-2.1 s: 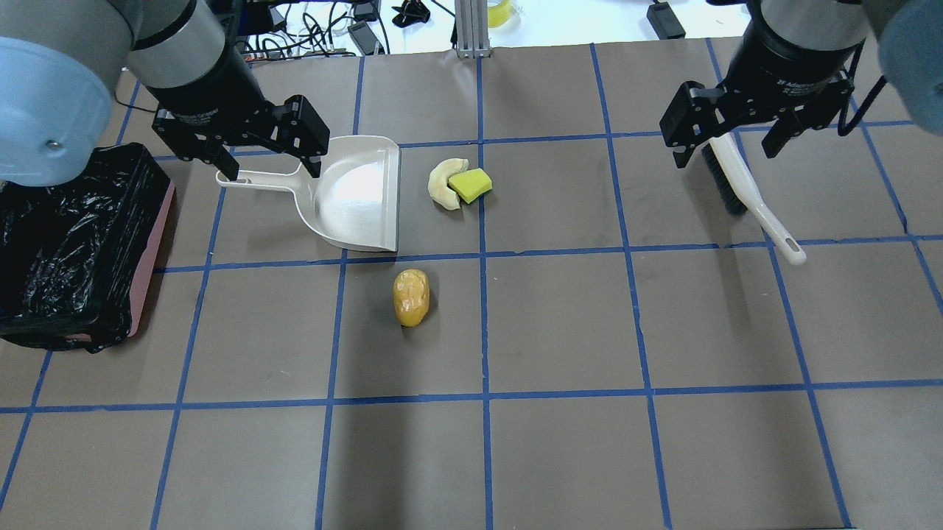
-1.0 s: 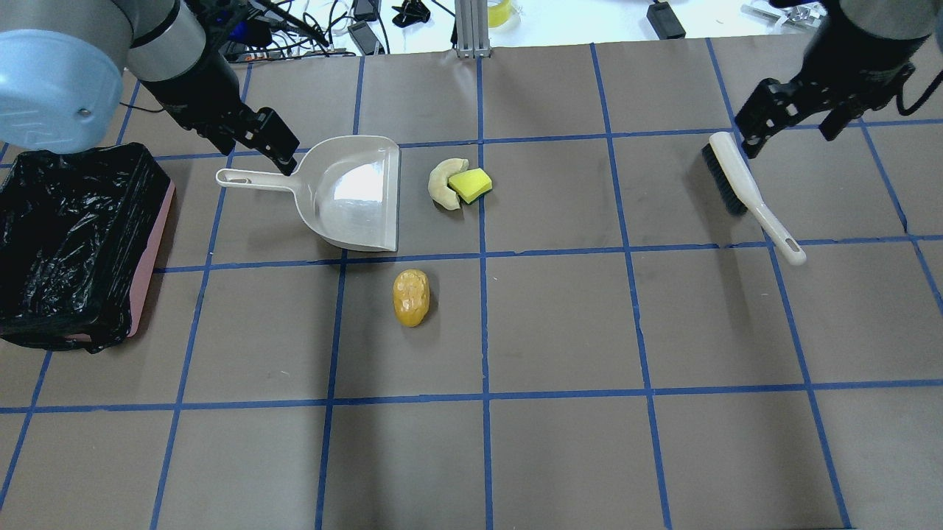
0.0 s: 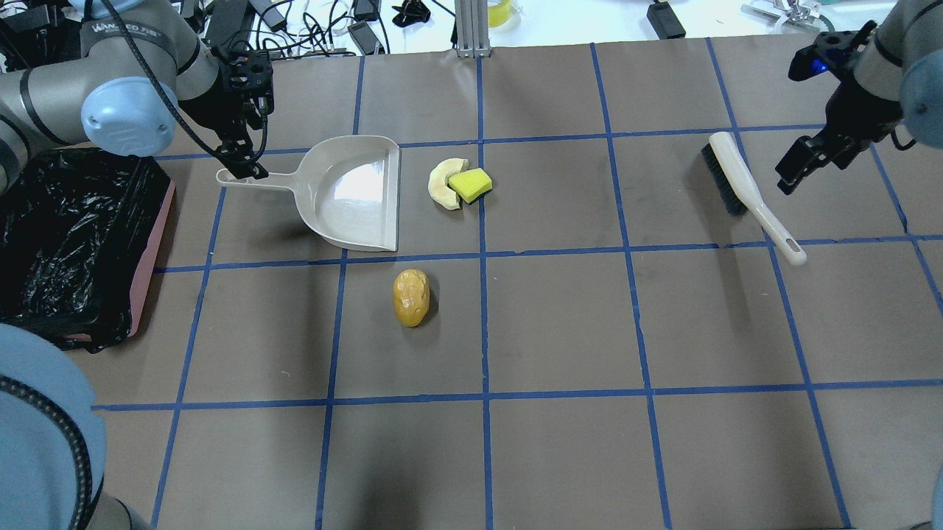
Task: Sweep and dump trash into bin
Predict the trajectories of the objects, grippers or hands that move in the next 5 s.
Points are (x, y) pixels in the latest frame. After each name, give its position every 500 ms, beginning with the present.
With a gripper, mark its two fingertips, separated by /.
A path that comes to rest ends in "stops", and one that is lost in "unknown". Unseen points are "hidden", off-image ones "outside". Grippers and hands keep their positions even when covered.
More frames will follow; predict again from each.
white hand brush with black bristles: (748, 193) (748, 193) (748, 193) (748, 193) (748, 193) (743, 192) (737, 174) (704, 160) (616, 170) (555, 175) (529, 177)
robot's left gripper: (262, 131)/(265, 176) (273, 146)/(273, 188) (282, 165)/(279, 205) (287, 177)/(285, 215) (291, 180)/(289, 215) (294, 195)/(293, 206) stops
robot's right gripper: (784, 190)/(835, 167) (761, 216)/(808, 195) (754, 226)/(800, 206) (758, 235)/(804, 217) (757, 247)/(792, 234) (766, 246)/(779, 241) (775, 223)/(789, 218) (712, 212)/(728, 211) (611, 228)/(627, 227) (552, 235)/(568, 233) (529, 226)/(545, 224)

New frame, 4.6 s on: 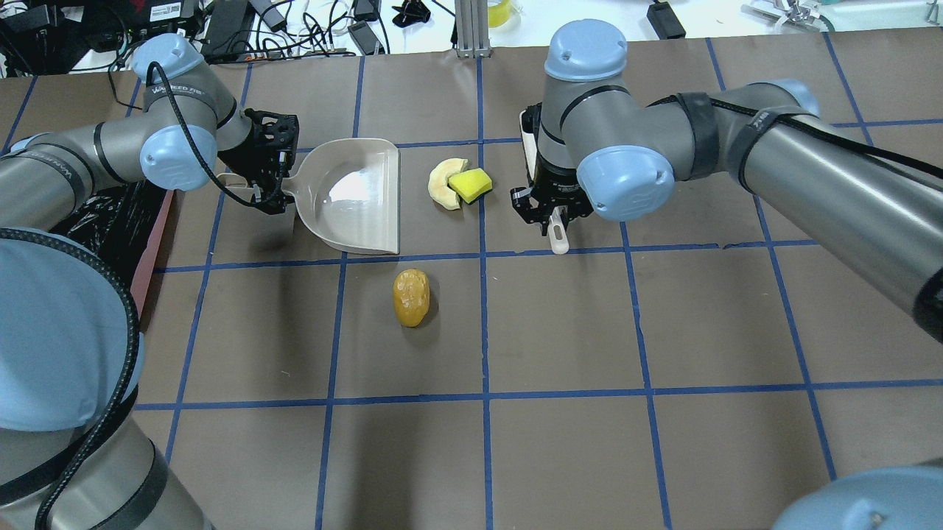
white hand brush with black bristles: (542, 177) (525, 177) (507, 177) (494, 177) (495, 177) (497, 177) (482, 181) (443, 192) (387, 202) (356, 206) (374, 201)
yellow-green sponge: (470, 184) (469, 183) (468, 183) (466, 182) (463, 179) (460, 177) (448, 178) (423, 184) (368, 197) hidden (340, 203)
pale curved bread piece: (445, 183) (445, 183) (445, 183) (445, 183) (444, 183) (444, 184) (435, 185) (413, 189) (363, 196) hidden (329, 208)
robot's right gripper: (545, 231)/(561, 230) (520, 227)/(536, 224) (500, 232)/(515, 229) (500, 228)/(515, 224) (508, 222)/(523, 218) (514, 230)/(529, 226) (495, 236)/(510, 234) (449, 250)/(464, 249) (390, 264)/(406, 264) (350, 266)/(366, 267) (377, 267)/(393, 266)

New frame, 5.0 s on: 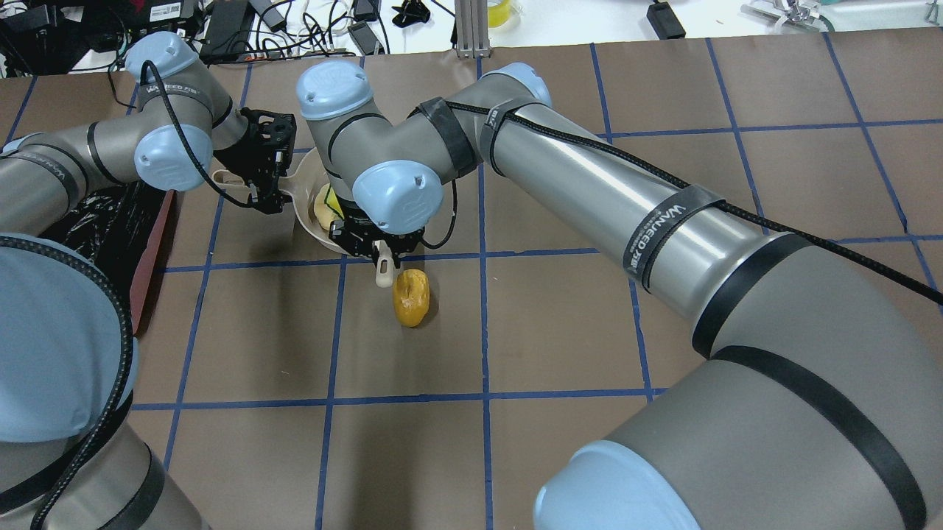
beige dustpan: (327, 197) (317, 218) (317, 248) (318, 267) (318, 274) (318, 274) (316, 273) (313, 270) (307, 265) (284, 248) (226, 227)
white hand brush with black bristles: (376, 200) (414, 192) (443, 238) (453, 282) (443, 315) (400, 312) (361, 299) (366, 287) (416, 244) (510, 183) (619, 138)
yellow-green sponge: (340, 203) (329, 222) (330, 251) (332, 271) (333, 278) (330, 280) hidden hidden (311, 268) (286, 254) (245, 231)
pale curved bread piece: (329, 208) (318, 229) (319, 257) (320, 277) (320, 286) (318, 286) hidden hidden (302, 275) (279, 262) (239, 244)
orange-yellow potato: (411, 297) (411, 297) (411, 297) (411, 297) hidden hidden hidden hidden hidden (320, 266) (255, 244)
robot's left gripper: (293, 200)/(293, 204) (280, 219)/(279, 223) (280, 252)/(279, 256) (282, 275)/(281, 279) (282, 277)/(281, 282) (282, 278)/(281, 282) (282, 277)/(281, 282) (278, 276)/(277, 281) (276, 271)/(276, 276) (257, 266)/(256, 270) (186, 245)/(185, 249)
robot's right gripper: (379, 266)/(395, 265) (422, 258)/(439, 257) (463, 296)/(480, 297) (455, 347)/(472, 349) (432, 372)/(449, 373) (384, 367)/(401, 370) (340, 350)/(357, 354) (350, 346)/(367, 349) (400, 314)/(418, 315) (510, 250)/(528, 249) (647, 184)/(666, 183)

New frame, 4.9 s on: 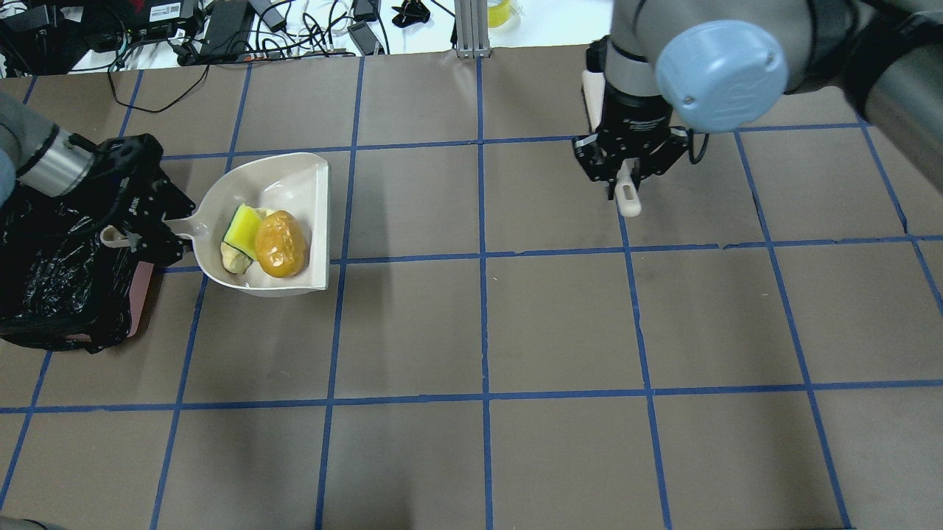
beige dustpan: (248, 225) (150, 231) (53, 237) (3, 239) hidden hidden hidden (4, 169) (99, 163) (193, 158) (275, 158)
white hand brush with black bristles: (607, 137) (662, 141) (717, 145) (747, 162) (747, 178) (745, 187) (745, 194) stops
yellow-green sponge: (245, 231) hidden hidden hidden hidden (15, 246) hidden hidden hidden hidden hidden
pale curved bread piece: (239, 244) hidden hidden hidden hidden (6, 233) (46, 222) (103, 208) stops
orange-yellow potato: (280, 243) (170, 250) (60, 257) hidden hidden (69, 292) (73, 287) (78, 281) (78, 281) (78, 281) hidden
robot's left gripper: (209, 248)/(208, 252) (76, 251)/(75, 256) outside outside outside outside outside outside outside (130, 153)/(128, 158) (239, 163)/(238, 167)
robot's right gripper: (612, 195)/(631, 194) (731, 174)/(749, 173) (753, 189)/(770, 188) (758, 213)/(774, 212) (758, 229)/(774, 228) (751, 228)/(782, 226) (747, 219)/(794, 217) (756, 166)/(816, 160) (742, 119)/(810, 109) (751, 134)/(826, 127) (733, 115)/(809, 112)

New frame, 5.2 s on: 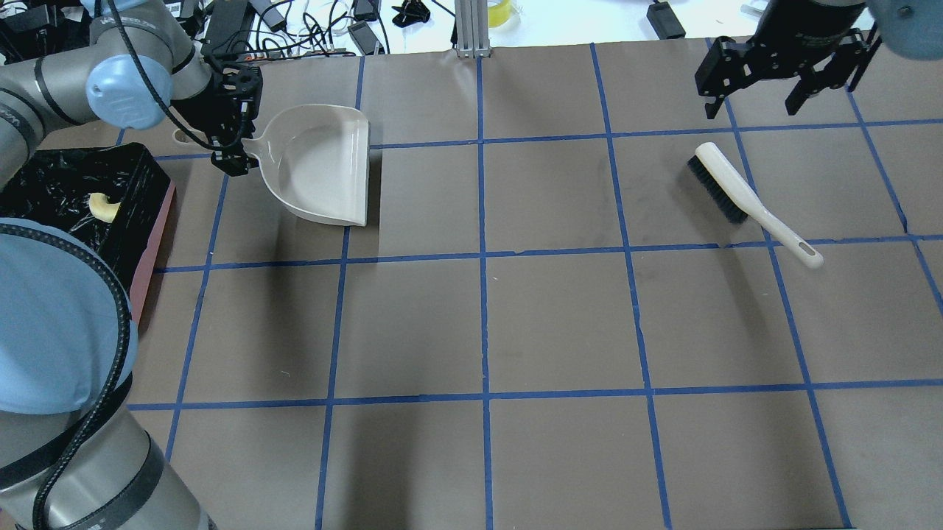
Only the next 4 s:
beige dustpan: (298, 160) (325, 167) (330, 171) (332, 175) stops
robot's left gripper: (259, 166)/(258, 170) (291, 176)/(290, 180) (296, 181)/(295, 185) (296, 176)/(295, 190) (298, 159)/(299, 185) (333, 134)/(351, 159) (294, 126)/(344, 145) (249, 137)/(318, 144) (231, 156)/(306, 158)
robot's right gripper: (708, 114)/(782, 110) (642, 105)/(717, 95) (637, 115)/(715, 103) (643, 97)/(721, 85) (645, 109)/(722, 98) (627, 129)/(705, 122) (626, 134)/(705, 128) (654, 158)/(736, 148) (662, 169)/(745, 158)

